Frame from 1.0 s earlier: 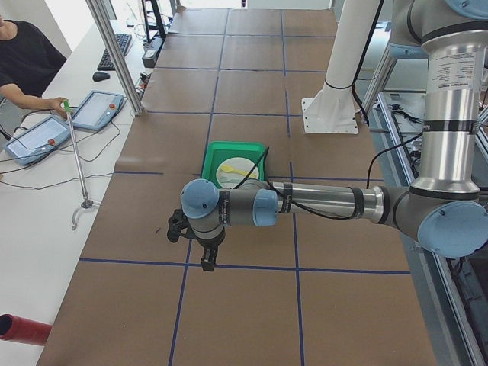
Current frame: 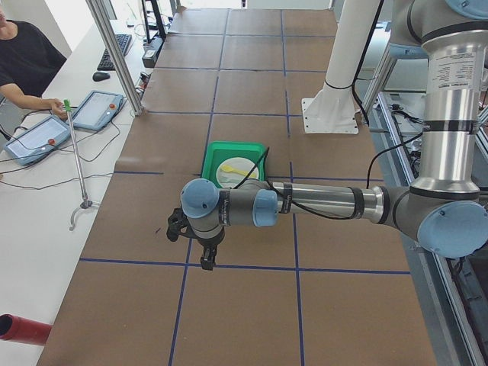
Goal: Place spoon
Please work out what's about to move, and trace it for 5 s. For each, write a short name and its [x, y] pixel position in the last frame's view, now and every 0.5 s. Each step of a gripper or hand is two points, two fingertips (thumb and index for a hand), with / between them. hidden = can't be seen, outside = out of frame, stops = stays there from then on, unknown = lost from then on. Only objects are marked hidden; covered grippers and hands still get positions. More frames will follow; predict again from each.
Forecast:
yellow plastic spoon: [237, 172] [237, 172] hidden hidden [237, 172] [237, 172] [237, 172] [237, 172] [236, 163] [234, 152] [235, 151]
green-handled reacher tool: [79, 166] [80, 164] [80, 164] [80, 160] [80, 158] [80, 159] [77, 158] [74, 158] [74, 154] [75, 148] [72, 145]
black robot gripper: [207, 270]/[207, 265] [206, 240]/[209, 235] [214, 200]/[217, 196] [223, 182]/[225, 178] [228, 174]/[231, 170] [229, 177]/[232, 172] [231, 176]/[232, 172] [232, 174]/[233, 171] [231, 165]/[232, 162] [230, 154]/[231, 151] [231, 153]/[232, 150]
human hand: [63, 103]/[67, 111] [64, 104]/[70, 111] [67, 104]/[72, 111] [67, 102]/[72, 109] [66, 101]/[72, 108] [65, 101]/[72, 108] [64, 102]/[71, 107] [63, 102]/[70, 106] [64, 99]/[70, 101] [65, 94]/[71, 94] [60, 92]/[66, 94]

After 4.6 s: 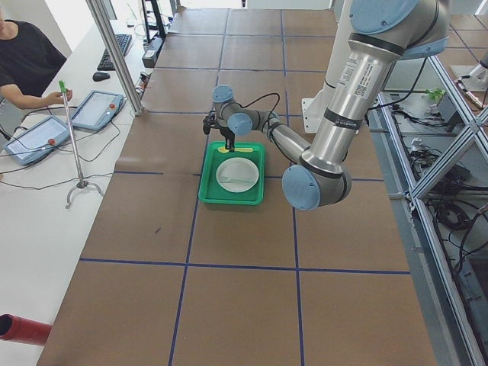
green-handled reacher tool: [75, 147] [71, 145] [67, 143] [64, 147] [61, 150] [64, 149] [72, 145] [77, 142] [78, 141] [82, 146] [83, 147]
black robot gripper: [230, 152]/[231, 149] [231, 154]/[232, 151] [228, 158]/[229, 155] [210, 172]/[211, 168] [192, 186]/[194, 181] [185, 216]/[187, 212] [189, 263]/[190, 258] [199, 290]/[200, 285] [218, 293]/[219, 288] [219, 291]/[220, 285] [217, 287]/[218, 282]
human hand: [65, 93]/[72, 92] [58, 92]/[64, 95] [52, 91]/[57, 98] [47, 93]/[53, 101] [42, 95]/[49, 103] [43, 95]/[50, 103] [50, 93]/[56, 100] [55, 91]/[60, 98] [56, 89]/[62, 97] [63, 86]/[71, 97] [66, 86]/[74, 98]

